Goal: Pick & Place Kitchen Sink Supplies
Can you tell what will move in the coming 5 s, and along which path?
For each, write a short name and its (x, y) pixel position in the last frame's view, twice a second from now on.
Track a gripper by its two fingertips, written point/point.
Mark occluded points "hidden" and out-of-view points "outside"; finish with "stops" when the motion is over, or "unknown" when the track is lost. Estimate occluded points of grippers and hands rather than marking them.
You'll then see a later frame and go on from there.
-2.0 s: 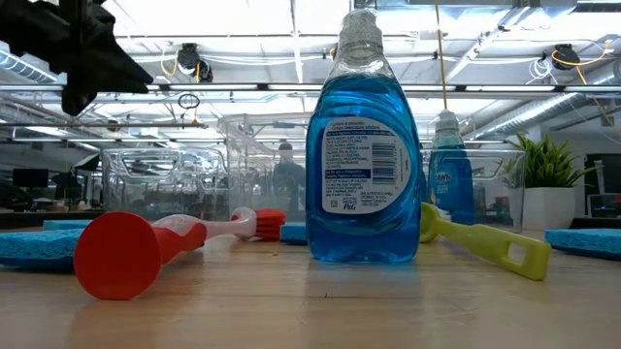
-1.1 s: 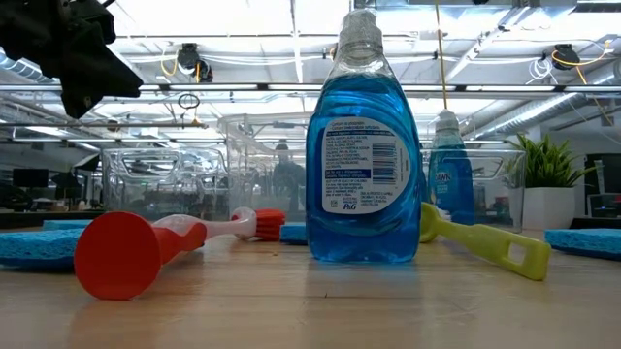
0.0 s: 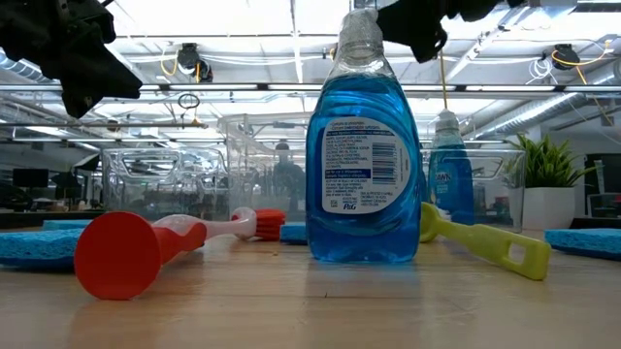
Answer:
robot's right gripper: outside/(359, 23) (365, 0)/(352, 37) (361, 16)/(348, 54) outside/(358, 33) outside/(368, 15) outside/(372, 2) outside/(370, 32) (384, 2)/(358, 42) outside/(360, 15) outside/(362, 21) outside/(336, 43)

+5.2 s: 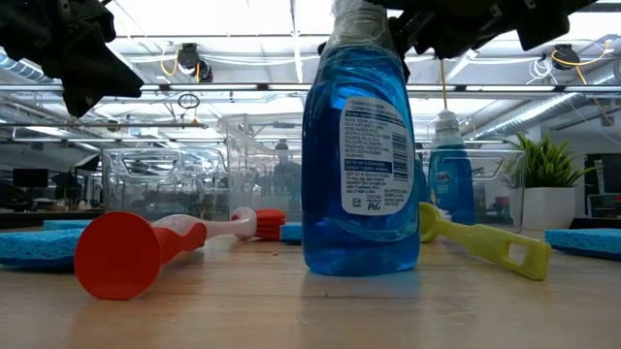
blue dish soap bottle: (360, 146) (364, 146) (344, 56) (349, 9) (386, 12) (427, 27) (451, 47) (454, 69) (460, 97) (465, 120) (465, 135)
robot's left gripper: (144, 94)/(144, 85) (144, 94)/(144, 85) (144, 93)/(144, 85) (147, 94)/(147, 86) (148, 92)/(148, 85) (157, 70)/(156, 62) (157, 69)/(156, 62) (157, 69)/(156, 61) (158, 66)/(157, 58) (159, 64)/(157, 56) (160, 60)/(158, 52)
robot's right gripper: outside/(333, 36) outside/(337, 24) outside outside outside outside outside (445, 22)/(457, 23) (458, 61)/(471, 63) (462, 73)/(474, 76) (461, 89)/(472, 93)

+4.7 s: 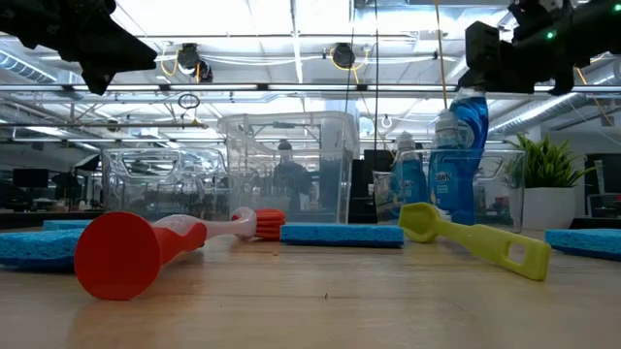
blue dish soap bottle: (466, 126) (464, 141) (463, 154) (467, 170) (467, 177) stops
robot's right gripper: (462, 81)/(474, 85) (460, 94)/(471, 98) (453, 102)/(463, 106) (454, 117)/(463, 120) (448, 125)/(459, 129) (449, 115)/(461, 119) (451, 47)/(459, 57) outside/(488, 16) outside outside outside

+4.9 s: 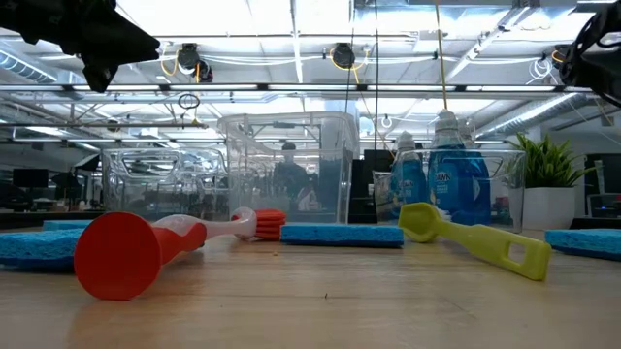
robot's right gripper: outside outside outside outside outside outside outside (548, 41)/(529, 62) outside outside outside

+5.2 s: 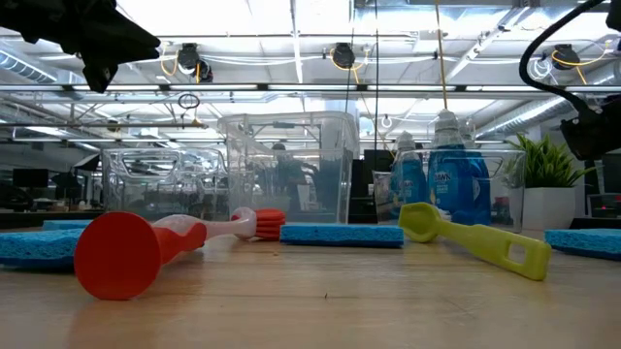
blue dish brush: hidden hidden hidden (588, 121) (552, 16) (486, 11) (421, 6) (360, 9) (315, 45) (302, 97) (311, 131)
robot's right gripper: outside outside outside (590, 120)/(592, 128) outside outside outside outside (307, 18)/(309, 23) (294, 73)/(297, 77) (296, 108)/(299, 110)

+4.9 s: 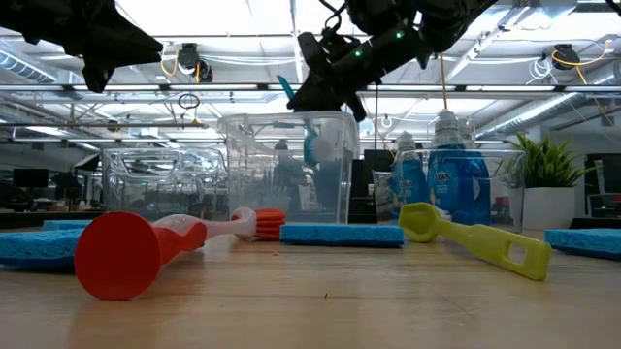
blue dish brush: (309, 128) (320, 142) (323, 145) (311, 194) (317, 213) stops
tall clear plastic bin: (288, 171) (296, 171) (304, 172) stops
robot's left gripper: (164, 57)/(163, 48) (164, 57)/(164, 48) (165, 59)/(165, 51) (165, 59)/(165, 51) (165, 59)/(165, 51) (167, 49)/(167, 40) (188, 23)/(186, 11) outside outside outside (228, 53)/(237, 39)
robot's right gripper: (294, 103)/(297, 106) (303, 122)/(305, 124) (304, 126)/(308, 129) (304, 125)/(310, 131) (298, 99)/(303, 106) outside outside outside outside outside outside

